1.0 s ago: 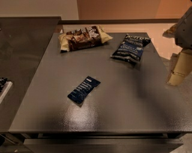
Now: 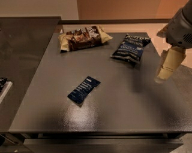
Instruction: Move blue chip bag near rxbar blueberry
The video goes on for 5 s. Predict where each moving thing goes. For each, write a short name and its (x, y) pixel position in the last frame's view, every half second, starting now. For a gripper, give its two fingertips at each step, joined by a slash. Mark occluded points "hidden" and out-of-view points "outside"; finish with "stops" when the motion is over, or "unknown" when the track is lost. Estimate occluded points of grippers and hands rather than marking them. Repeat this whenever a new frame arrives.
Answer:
blue chip bag: (131, 48) (131, 48) (131, 48) (131, 48) (131, 48) (131, 48) (131, 48) (130, 48) (130, 48) (131, 46) (132, 44)
robot gripper: (158, 81)/(157, 35) (149, 75)/(155, 35) (142, 72)/(153, 37) (136, 69)/(151, 39) (131, 66)/(146, 40) (128, 65)/(145, 42) (127, 63)/(142, 44) (127, 61)/(140, 47) (128, 59)/(134, 52) (130, 57)/(135, 51) (132, 54)/(136, 50)

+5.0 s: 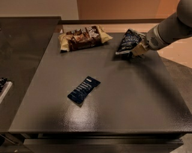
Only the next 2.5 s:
blue chip bag: (132, 44) (126, 46) (121, 48) (115, 56) (110, 63) (107, 68)
robot gripper: (132, 54)/(136, 50) (128, 56)/(131, 52) (124, 59)/(127, 54) (120, 66)/(123, 59) (116, 73)/(119, 65) (113, 78)/(116, 68)

